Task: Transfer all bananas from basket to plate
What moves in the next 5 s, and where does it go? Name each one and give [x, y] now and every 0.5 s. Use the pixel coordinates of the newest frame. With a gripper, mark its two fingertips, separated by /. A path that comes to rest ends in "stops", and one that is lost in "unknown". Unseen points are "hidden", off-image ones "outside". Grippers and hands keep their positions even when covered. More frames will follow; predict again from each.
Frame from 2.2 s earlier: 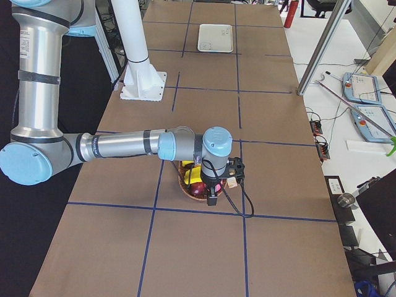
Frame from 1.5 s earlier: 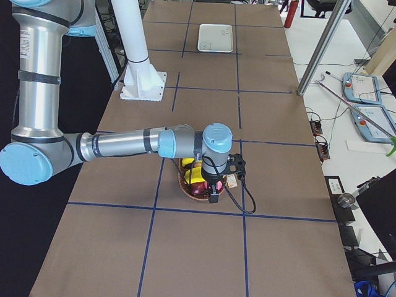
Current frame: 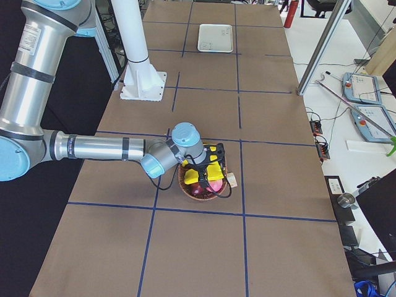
yellow banana: [204, 176] [204, 176] [204, 175] [204, 175] [205, 174] [214, 172] [224, 170] [239, 149] [255, 126] [261, 106] [251, 91]
robot's left gripper: outside outside outside outside outside outside outside outside [241, 1]/[239, 6] [246, 13]/[245, 17] [248, 28]/[250, 29]
robot's right gripper: [206, 165]/[207, 184] [202, 171]/[204, 188] [200, 172]/[202, 189] [200, 176]/[201, 184] [203, 171]/[204, 179] [208, 173]/[210, 180] [219, 172]/[223, 178] [234, 151]/[239, 157] [254, 126]/[259, 132] [261, 101]/[264, 107] [256, 82]/[258, 89]

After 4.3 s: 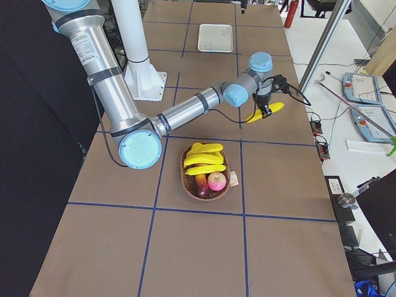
yellow banana: [265, 112] [255, 97] [245, 82] [237, 69] [236, 62] [235, 55] stops
robot's left gripper: [244, 9]/[242, 13] [248, 22]/[249, 25] [248, 34]/[250, 34] [244, 46]/[246, 43] [241, 51]/[244, 48] [240, 53]/[243, 51] stops
robot's right gripper: [261, 111]/[264, 117] [259, 88]/[262, 94] [248, 75]/[250, 81] [236, 67]/[237, 73] [233, 59]/[235, 65] [232, 54]/[233, 60] [231, 52]/[232, 58] [231, 53]/[232, 59] [231, 53]/[232, 58] [231, 53]/[232, 59] [234, 48]/[237, 61]

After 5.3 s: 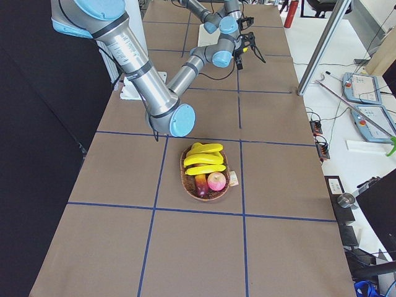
yellow banana: [233, 54] [231, 43] [228, 34] [223, 30] [217, 26] stops
robot's left gripper: [241, 54]/[242, 53] [244, 40]/[246, 40] [231, 31]/[233, 33] [222, 23]/[223, 25] [222, 22]/[224, 24] [222, 24]/[224, 26] [224, 24]/[226, 26] [230, 15]/[232, 19] [238, 15]/[239, 18] stops
robot's right gripper: [238, 54]/[241, 68] [244, 74]/[246, 88] [246, 89]/[251, 102] [246, 96]/[251, 108] [246, 97]/[250, 110] [245, 98]/[250, 110] [246, 99]/[250, 111] [242, 106]/[247, 119] [223, 119]/[229, 132] [215, 126]/[219, 141] [208, 139]/[212, 153]

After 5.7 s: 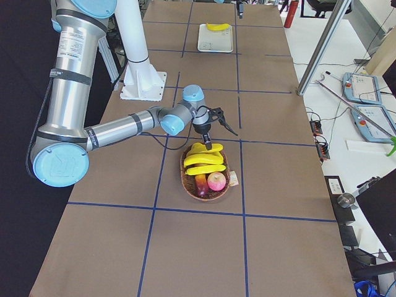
yellow banana: [205, 148] [205, 148] [204, 148] [206, 144] [210, 136] [216, 125] [232, 108] [242, 92] [241, 80] [240, 69] [238, 62]
robot's left gripper: [238, 15]/[240, 18] [238, 15]/[240, 18] [238, 15]/[240, 18] [238, 15]/[240, 18] [238, 15]/[240, 18] [239, 16]/[240, 19] [243, 21]/[246, 23] [248, 25]/[250, 27] [252, 29]/[256, 29] [249, 42]/[253, 40] [245, 47]/[251, 45]
robot's right gripper: [206, 139]/[210, 149] [205, 142]/[209, 152] [204, 144]/[207, 153] [204, 147]/[206, 153] [207, 140]/[209, 146] [218, 123]/[220, 129] [234, 105]/[236, 111] [243, 90]/[245, 96] [244, 81]/[245, 87] [239, 65]/[240, 71] [235, 57]/[236, 63]

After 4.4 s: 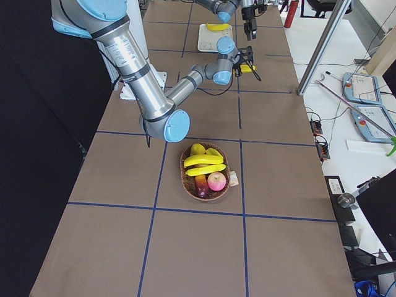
yellow banana: [240, 69] [238, 63] [236, 57] [236, 56] [236, 55] [235, 55] [235, 54] [236, 51] [237, 48] [231, 40] [221, 31]
robot's left gripper: [249, 41]/[254, 39] [246, 47]/[251, 44] [242, 53]/[246, 51] [239, 56]/[243, 55] [239, 57]/[243, 55] [240, 57]/[242, 56] [240, 56]/[242, 55] [242, 55]/[244, 55] [246, 50]/[248, 50] [238, 39]/[241, 41] [225, 28]/[228, 30]
robot's right gripper: [239, 66]/[240, 73] [236, 58]/[236, 64] [235, 54]/[236, 60] [235, 53]/[236, 59] [234, 52]/[235, 58] [234, 51]/[235, 58] [235, 47]/[237, 62] [240, 55]/[241, 71] [246, 72]/[247, 88] [243, 87]/[246, 100] [239, 99]/[244, 111]

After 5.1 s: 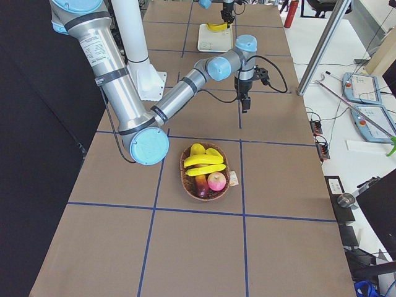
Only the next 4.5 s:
robot's left gripper: [225, 25]/[227, 27] [224, 25]/[226, 27] [224, 24]/[227, 27] [230, 20]/[235, 24] [237, 21]/[240, 24] stops
robot's right gripper: [239, 100]/[244, 112] [238, 100]/[243, 113] [238, 100]/[243, 112] [229, 108]/[233, 121] [210, 125]/[213, 140] [202, 141]/[204, 156] [198, 149]/[200, 163] [195, 154]/[197, 167] [195, 157]/[196, 166] [197, 152]/[198, 158]

